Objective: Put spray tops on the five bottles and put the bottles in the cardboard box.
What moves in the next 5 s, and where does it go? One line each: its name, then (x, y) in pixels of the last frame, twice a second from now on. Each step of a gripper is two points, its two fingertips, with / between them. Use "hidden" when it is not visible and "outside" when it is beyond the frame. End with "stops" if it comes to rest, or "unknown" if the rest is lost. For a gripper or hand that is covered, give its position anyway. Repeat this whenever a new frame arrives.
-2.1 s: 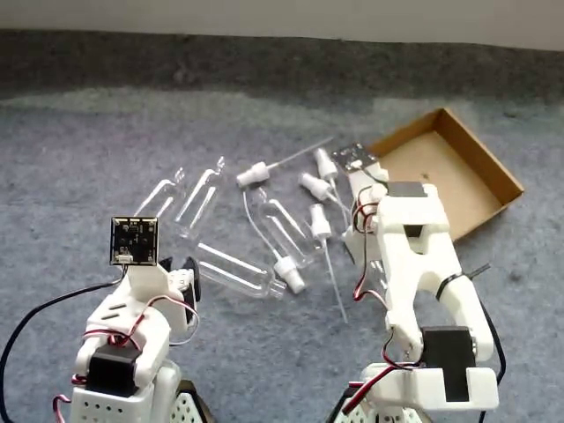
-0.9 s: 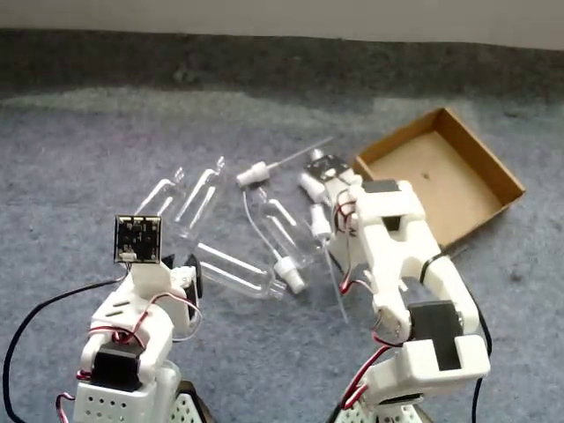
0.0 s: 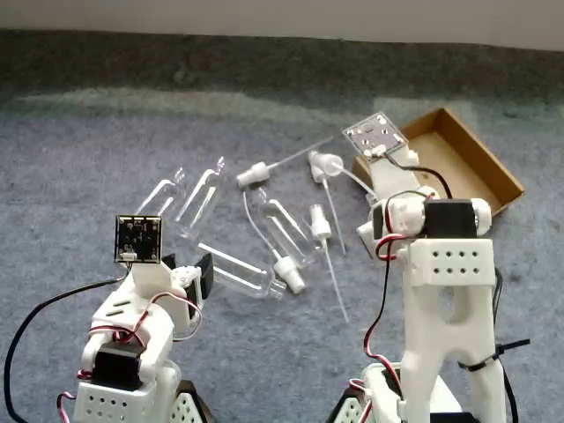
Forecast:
clear plastic bottle: hidden (370, 249) (355, 244) (339, 248) (331, 246) (335, 244) (348, 241) (358, 240) (356, 240) (353, 241) (350, 242)
white spray top with tube: (345, 174) (309, 191) (295, 181) (277, 190) (270, 188) (268, 187) (270, 188) (271, 189) (268, 191) (259, 191) (254, 166)
white spray top with tube: (271, 167) (271, 167) (271, 167) (269, 164) (266, 158) (264, 155) stops
left gripper: (174, 254)/(211, 253) (171, 248)/(200, 246) (171, 243)/(196, 242) (171, 232)/(193, 232) (168, 215)/(194, 216) (184, 199)/(214, 201) (210, 183)/(247, 186) (232, 172)/(274, 174) (237, 181)/(268, 178) (241, 180)/(258, 178) (239, 155)/(259, 152)
right gripper: (377, 238)/(411, 224) (356, 253)/(392, 238) (338, 251)/(375, 232) (322, 254)/(359, 235) (312, 249)/(350, 231) (315, 245)/(353, 229) (326, 242)/(365, 229) (335, 240)/(375, 228) (333, 240)/(373, 229) (330, 241)/(370, 229) (327, 242)/(367, 229)

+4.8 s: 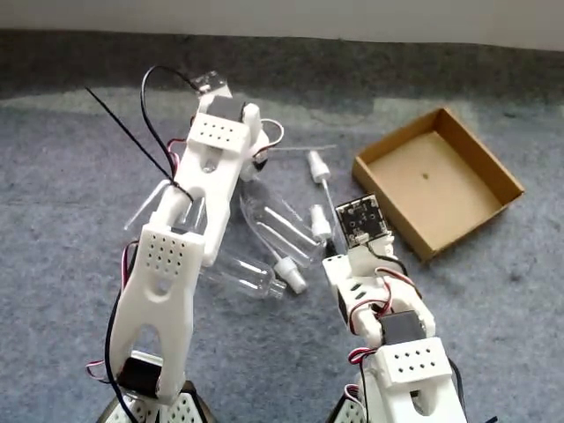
clear plastic bottle: (353, 241) (345, 243) (336, 244) (331, 245) (329, 247) (326, 241) (320, 228) (319, 229) (319, 237) (318, 240) (318, 242)
white spray top with tube: (256, 183) (251, 140) (246, 97) (223, 72) (174, 74) (154, 132) (141, 182) (140, 186) (189, 167) (235, 150) (270, 135)
left gripper: (241, 173)/(258, 169) (238, 127)/(260, 125) (234, 82)/(262, 81) (210, 55)/(240, 54) (154, 57)/(182, 52) (137, 111)/(165, 106) (127, 153)/(156, 150) (127, 160)/(158, 159) (179, 149)/(214, 150) (222, 131)/(261, 137) (253, 112)/(293, 119)
right gripper: (330, 241)/(370, 229) (322, 243)/(362, 230) (315, 246)/(354, 230) (310, 248)/(348, 231) (308, 248)/(347, 232) (305, 244)/(343, 228) (293, 226)/(333, 210) (288, 218)/(330, 198) (289, 227)/(332, 205) (288, 230)/(331, 210) (289, 232)/(332, 216)

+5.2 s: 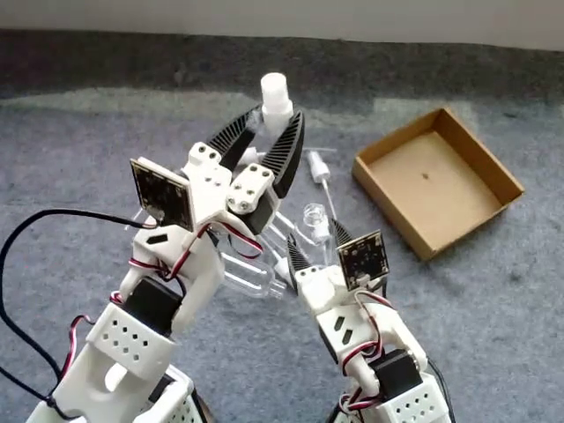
clear plastic bottle: (319, 242) (318, 239) (318, 238) (319, 238) (319, 239) (318, 241) (319, 241) (321, 241) (324, 241) (332, 238) (355, 226)
white spray top with tube: (280, 130) (303, 138) (303, 135) (307, 145) (317, 176) (315, 192) (315, 204) (316, 208) (319, 211) (328, 206) (354, 198)
left gripper: (262, 104)/(301, 110) (285, 117)/(325, 123) (285, 112)/(325, 119) (289, 122)/(329, 130) (302, 156)/(337, 165) (302, 174)/(334, 186) (301, 189)/(332, 201) (301, 193)/(332, 205) (299, 194)/(333, 208) (281, 186)/(327, 208) (231, 202)/(275, 221)
right gripper: (290, 233)/(332, 219) (289, 231)/(333, 209) (290, 230)/(332, 208) (290, 230)/(331, 208) (290, 231)/(332, 209) (290, 233)/(332, 213) (292, 234)/(333, 214) (295, 234)/(334, 214) (298, 233)/(337, 214) (307, 229)/(345, 211) (329, 214)/(372, 203)

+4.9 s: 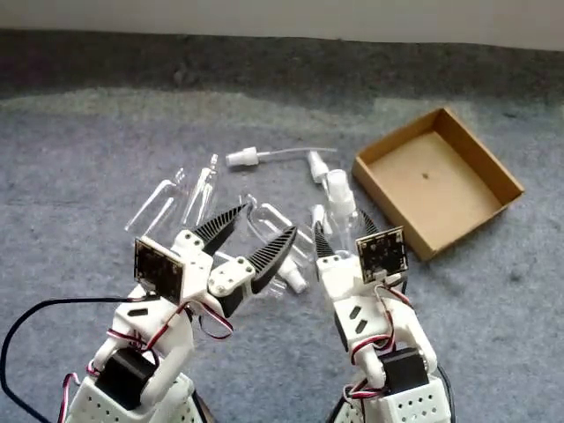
clear plastic bottle: (344, 232) (401, 204) (444, 167) (451, 124) (451, 104) (448, 95) (443, 101) (450, 123) (452, 125) (454, 135) (456, 141)
white spray top with tube: (341, 204) (404, 173) (454, 135) (459, 97) (459, 77) (455, 67) (449, 74) (456, 97) (459, 99) (465, 107) (470, 113)
left gripper: (247, 204)/(296, 226) (169, 193)/(190, 197) (150, 208)/(165, 207) (145, 212)/(160, 210) stops
right gripper: (317, 221)/(360, 209) (374, 186)/(423, 182) (424, 146)/(467, 151) (432, 109)/(471, 113) (433, 91)/(472, 95) (429, 81)/(467, 84) (425, 81)/(462, 86) (434, 101)/(469, 109) (435, 104)/(471, 112) (434, 117)/(476, 125) (434, 125)/(482, 133)

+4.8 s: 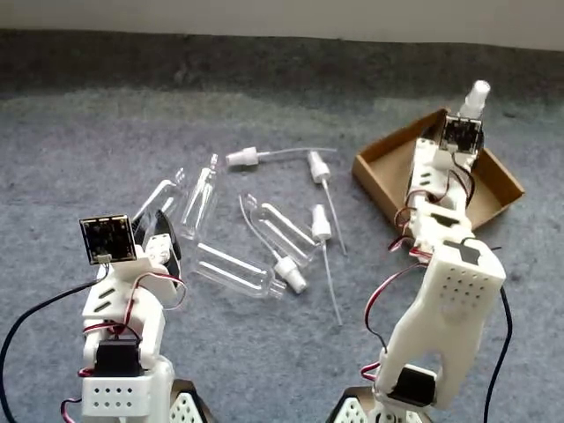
left gripper: (144, 212)/(159, 210) (144, 212)/(159, 210) (144, 212)/(159, 210) (144, 212)/(159, 210) (144, 212)/(159, 210) (143, 212)/(159, 210) (139, 213)/(154, 210) (132, 213)/(147, 210) (131, 213)/(146, 210) (115, 216)/(130, 211) (115, 216)/(130, 211)
right gripper: (434, 125)/(478, 132) (434, 125)/(488, 134) (436, 132)/(505, 151) (441, 128)/(519, 142) (446, 110)/(532, 125) (439, 105)/(533, 117) (400, 149)/(486, 151) (348, 197)/(413, 184) (302, 214)/(360, 188) (252, 219)/(301, 190) (258, 232)/(298, 202)

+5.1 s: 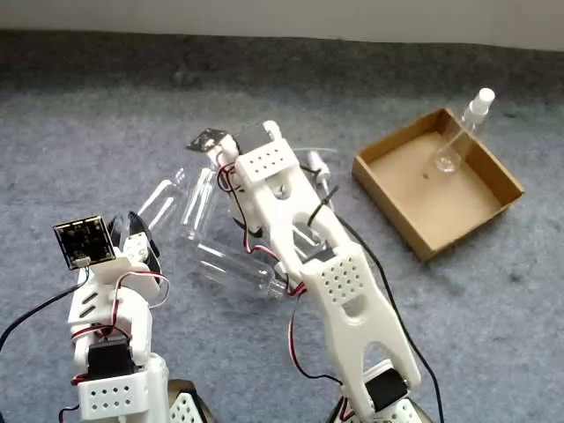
clear plastic bottle: (287, 226) (286, 209) (284, 192) hidden (360, 198) (396, 240) (394, 248) (401, 247) stops
left gripper: (115, 216)/(130, 211) (115, 216)/(130, 211) (115, 216)/(130, 211) (118, 215)/(133, 211) (126, 222)/(142, 220) (133, 228)/(149, 227) (142, 218)/(160, 217) (219, 213)/(243, 214) (274, 212)/(304, 214) (297, 218)/(333, 221) (308, 229)/(339, 225)
right gripper: (259, 234)/(297, 204) (261, 215)/(296, 190) (263, 195)/(294, 176) (295, 158)/(333, 139) (339, 196)/(381, 182) (373, 229)/(416, 222) (370, 240)/(412, 234) (379, 236)/(421, 234) (384, 234)/(426, 234) stops

